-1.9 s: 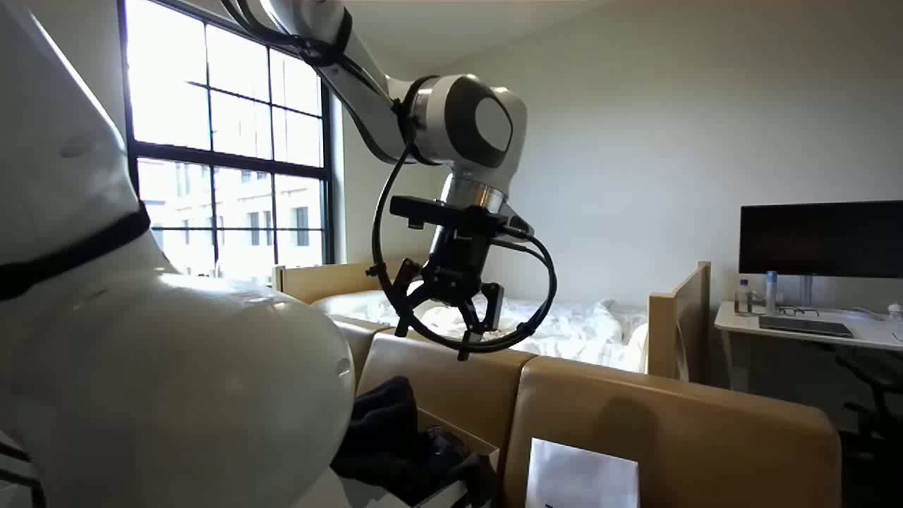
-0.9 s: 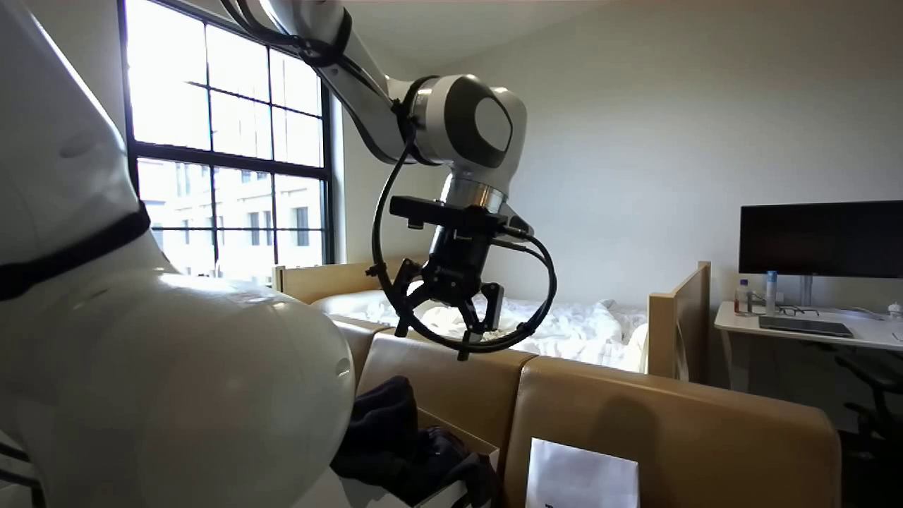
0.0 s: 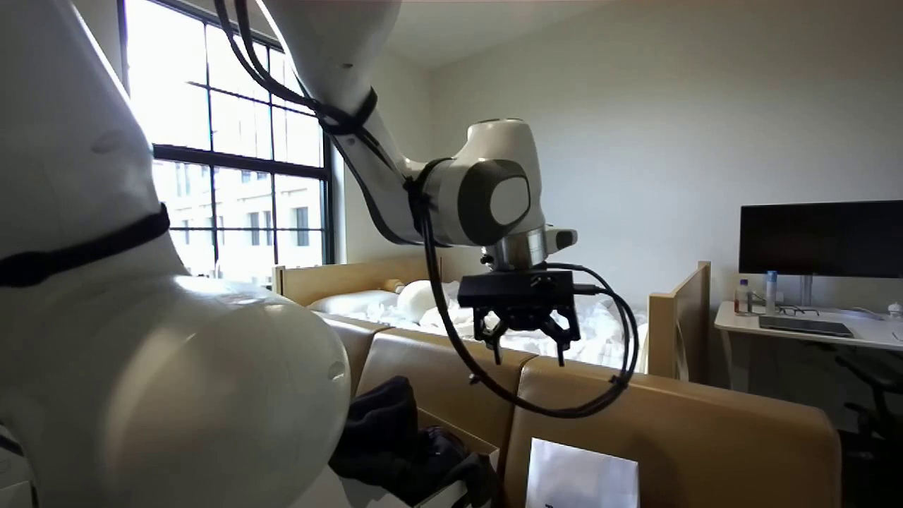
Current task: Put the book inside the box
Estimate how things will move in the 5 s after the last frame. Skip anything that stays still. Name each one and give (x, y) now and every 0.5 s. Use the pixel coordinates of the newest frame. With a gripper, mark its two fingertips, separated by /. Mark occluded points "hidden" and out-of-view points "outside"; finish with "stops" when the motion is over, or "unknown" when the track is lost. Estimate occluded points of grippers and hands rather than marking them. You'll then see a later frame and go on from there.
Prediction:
gripper: (559, 364)/(502, 363) (624, 389)/(570, 406) (661, 390)/(609, 413) (709, 351)/(667, 393) (715, 266)/(688, 317) (847, 263)/(831, 337) (875, 320)/(852, 402) (801, 447)/outside (738, 484)/outside (735, 466)/outside (804, 485)/outside

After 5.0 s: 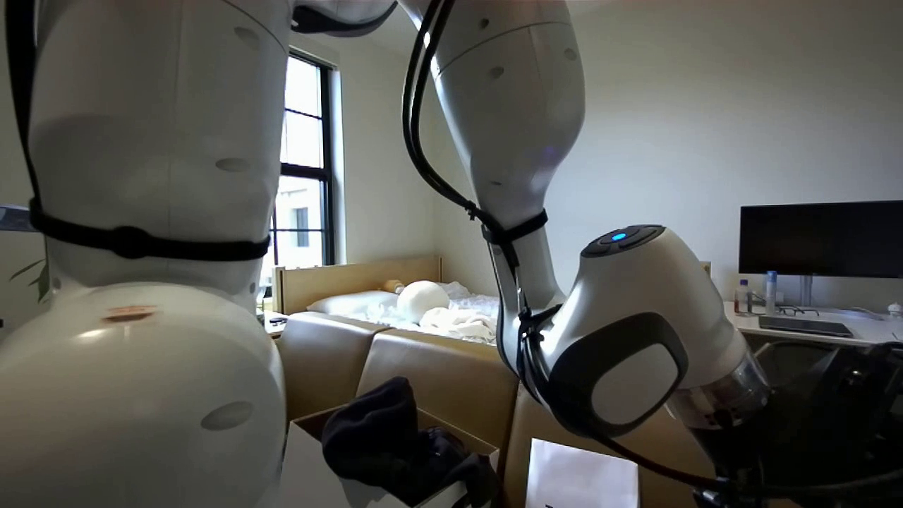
gripper: (804, 485)/outside outside (787, 466)/outside (808, 429)/(785, 484) (797, 483)/outside (803, 503)/outside outside outside outside (813, 503)/outside outside

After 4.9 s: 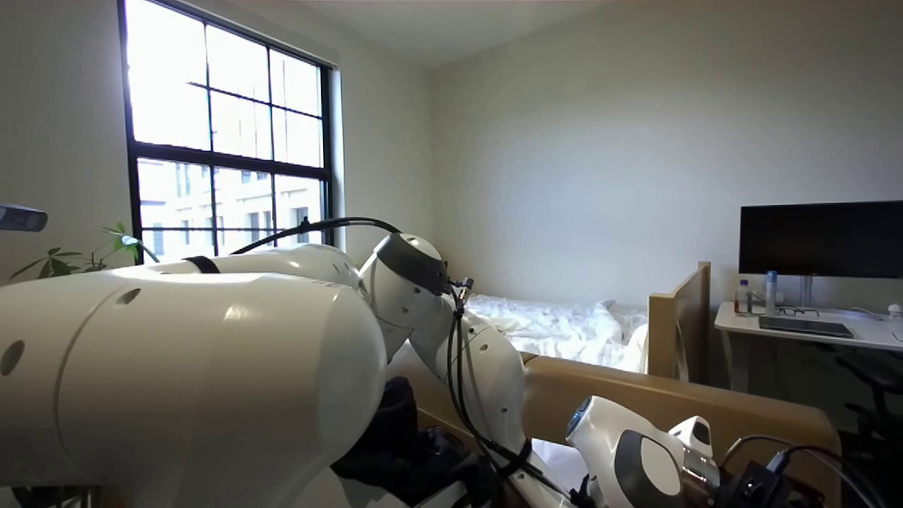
gripper: outside outside outside (767, 469)/(727, 504) outside outside outside outside outside outside outside

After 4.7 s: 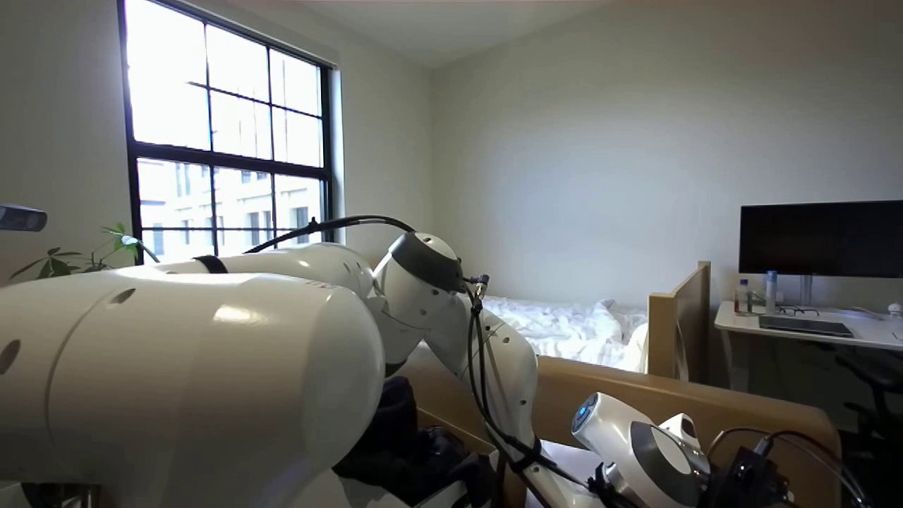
tan and white book: hidden hidden hidden hidden hidden hidden hidden (838, 387) (807, 331) (730, 304) (691, 320)
gripper: outside outside outside outside outside outside outside (797, 390)/(794, 407) (751, 312)/(749, 326) (686, 280)/(685, 293) (647, 306)/(649, 319)

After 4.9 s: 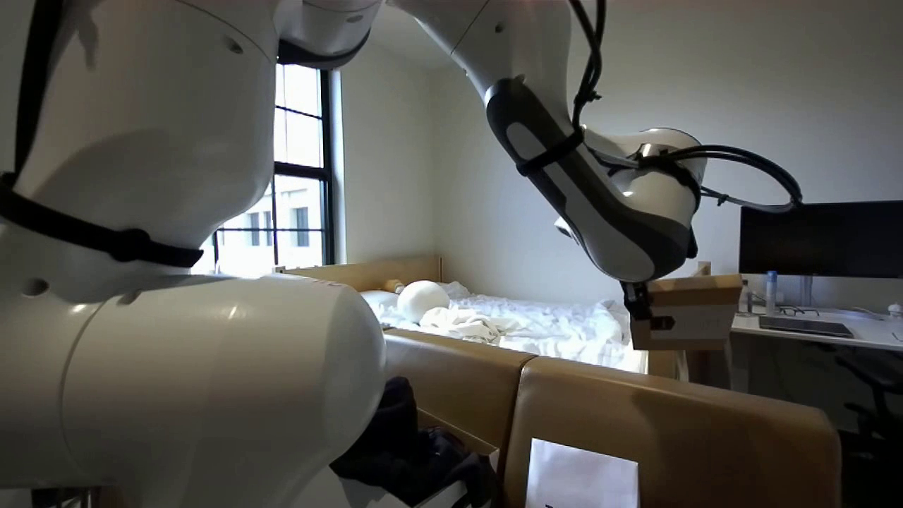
tan and white book: (686, 313) (723, 363) (760, 412) (768, 450) (658, 445) (540, 394) (422, 397) (371, 405) (380, 407) (381, 421) (382, 433)
dark cloth: (402, 445) (402, 445) (402, 445) (402, 445) (402, 445) (402, 445) (393, 457) stops
gripper: (647, 295)/(649, 307) (677, 341)/(680, 355) (723, 384)/(732, 399) (732, 419)/(744, 434) (627, 422)/(636, 436) (516, 372)/(524, 383) (396, 371)/(403, 381) (341, 381)/(346, 392) (362, 377)/(363, 388) (353, 412)/(352, 425) (355, 417)/(352, 431)

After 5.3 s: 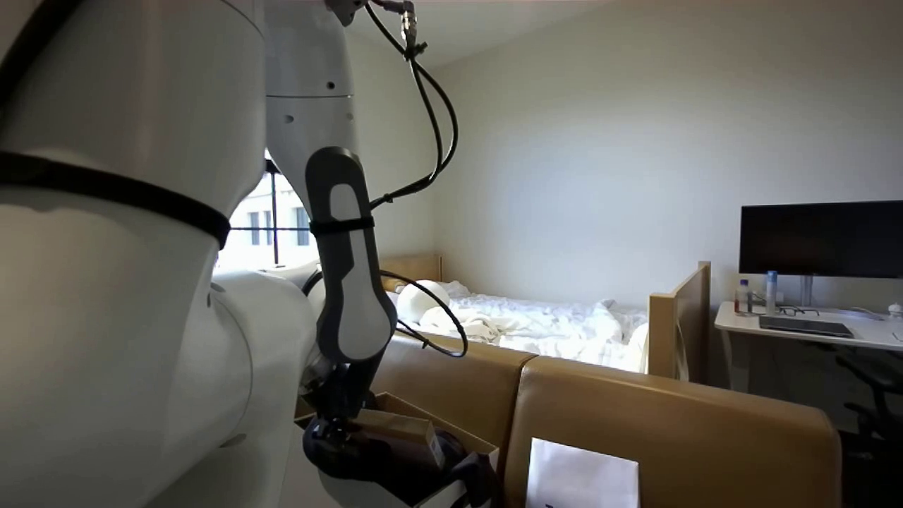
tan and white book: (389, 435) (393, 433) (385, 432) (390, 426) (409, 421) (411, 421) (413, 425) (413, 441) (413, 442) (408, 454) (408, 454)
gripper: (363, 418)/(358, 432) (369, 416)/(363, 429) (337, 386)/(330, 398) (359, 404)/(352, 418) (379, 404)/(373, 418) (386, 390)/(380, 402) (390, 398)/(383, 410) (393, 405)/(379, 427) (397, 390)/(375, 425) (397, 340)/(376, 371) (408, 311)/(389, 341)

